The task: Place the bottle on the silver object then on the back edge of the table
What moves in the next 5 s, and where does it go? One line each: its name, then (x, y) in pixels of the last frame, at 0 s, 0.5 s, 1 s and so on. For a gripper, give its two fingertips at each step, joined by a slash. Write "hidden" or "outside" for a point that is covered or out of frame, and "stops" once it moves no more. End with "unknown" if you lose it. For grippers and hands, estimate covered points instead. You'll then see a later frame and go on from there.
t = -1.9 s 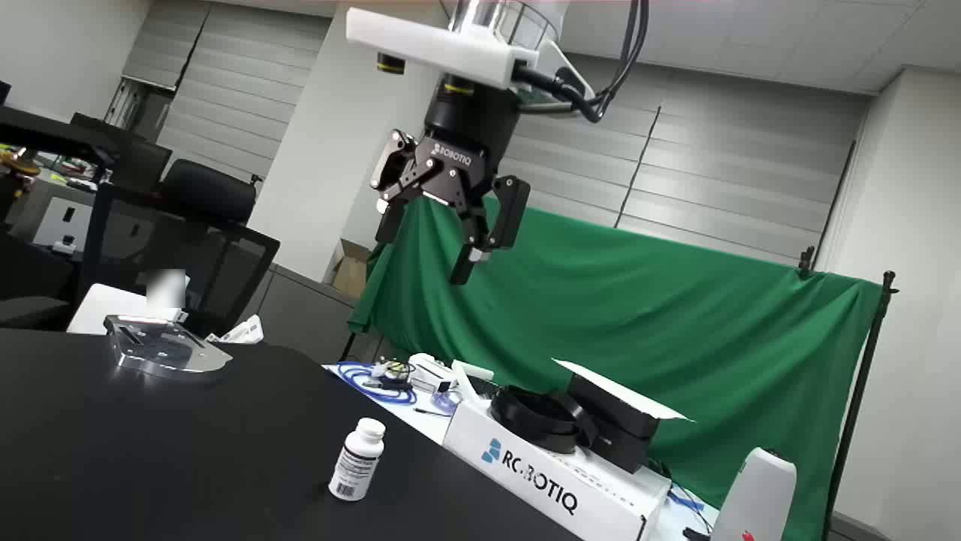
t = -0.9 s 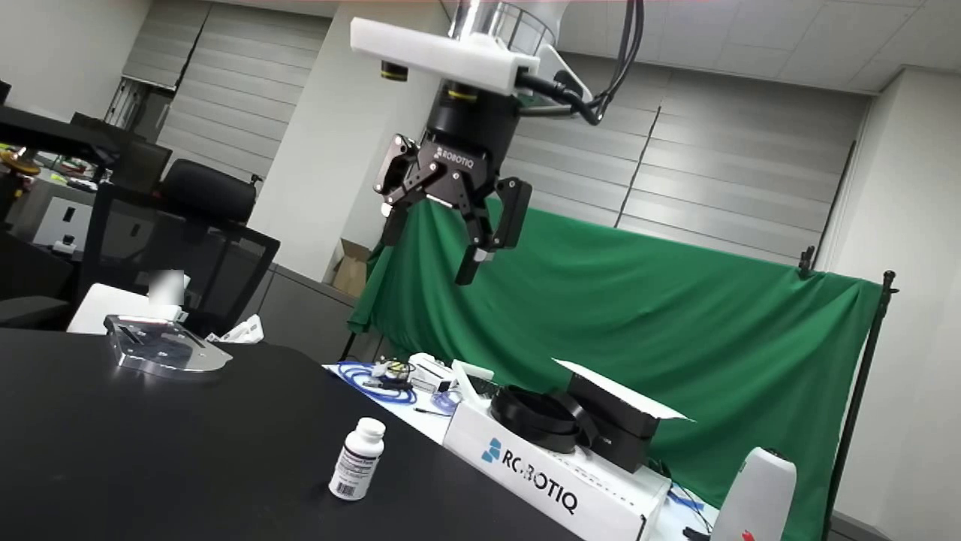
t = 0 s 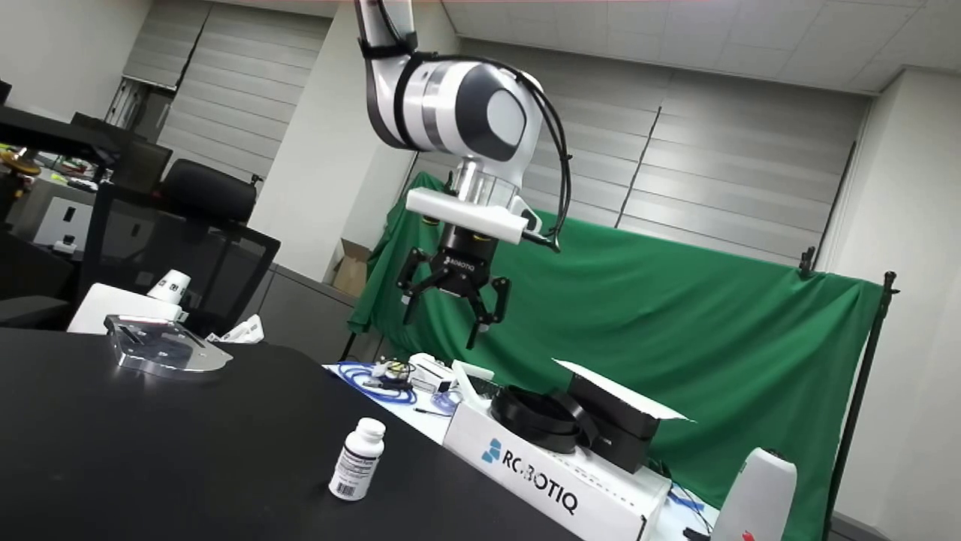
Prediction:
white pill bottle: (357, 460) (357, 460) (357, 460) (357, 460) (357, 460) (357, 460) (357, 460) (354, 456) (339, 426) (323, 368) (281, 347)
gripper: (468, 347)/(410, 326) (434, 365)/(379, 343) (422, 376)/(370, 351) (417, 382)/(365, 357) (403, 411)/(352, 385) (397, 431)/(345, 405) (396, 439)/(343, 417) (388, 434)/(361, 424) (367, 404)/(344, 395) (350, 341)/(327, 335) (299, 301)/(276, 296)

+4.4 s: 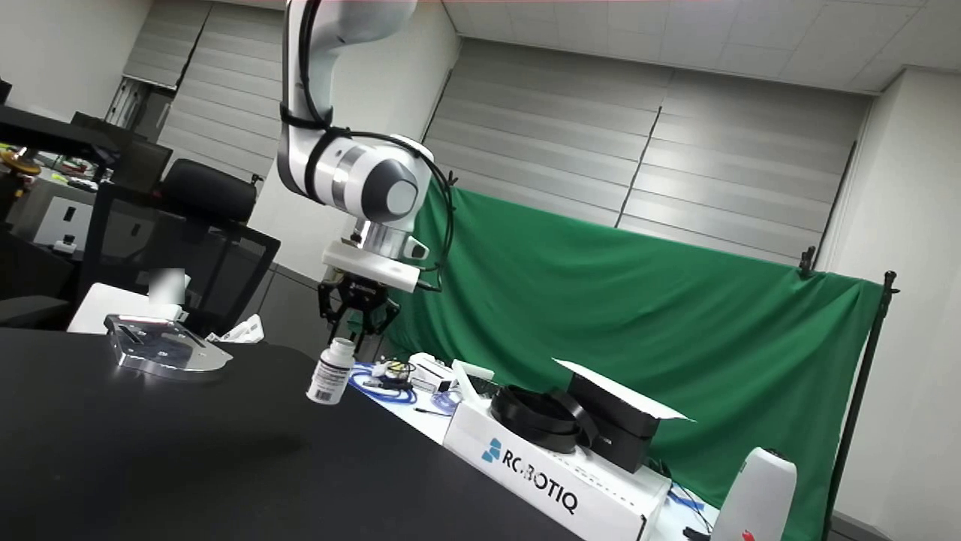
white pill bottle: (332, 373) (290, 351) (248, 330) (208, 309) (204, 308) (203, 309) (203, 311) (206, 314) (206, 319) (200, 328) (197, 330)
gripper: (357, 351)/(334, 345) (310, 307)/(287, 302) (259, 286)/(235, 280) (233, 288)/(210, 282) (229, 287)/(206, 281) (227, 289)/(205, 282) (226, 289)/(204, 283) (231, 295)/(208, 290) (228, 297)/(205, 293) (222, 305)/(199, 302) (223, 309)/(194, 304)

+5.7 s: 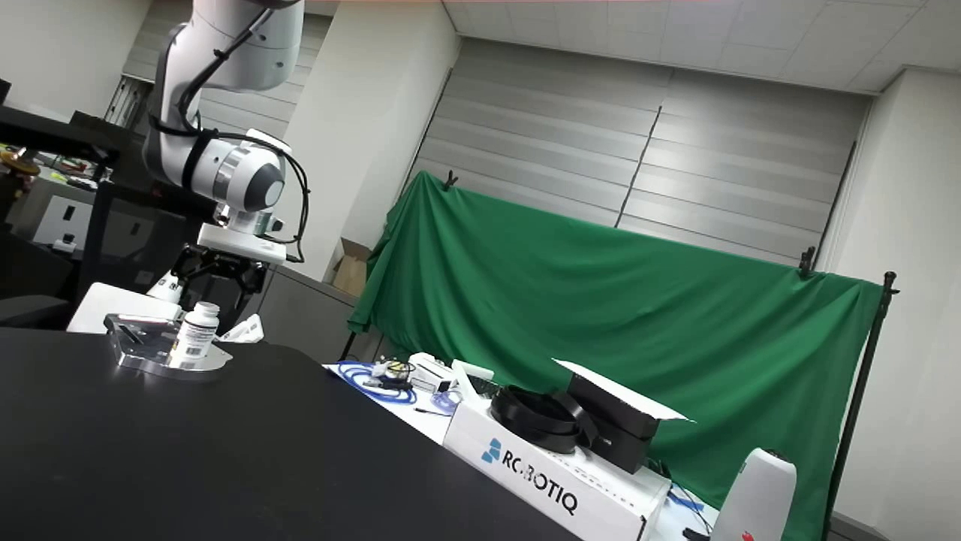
white pill bottle: (195, 332) (195, 332) (200, 331) (211, 327) (215, 320) (168, 335) (105, 362) (77, 377) (72, 382) (61, 394) (53, 401)
gripper: (236, 306)/(186, 297) (234, 310)/(188, 302) (224, 307)/(201, 303) (233, 304)/(211, 300) (239, 296)/(215, 292) (205, 304)/(177, 299) (143, 326)/(109, 319) (119, 336)/(84, 329) (116, 339)/(82, 331) (107, 352)/(72, 344) (121, 353)/(63, 339)

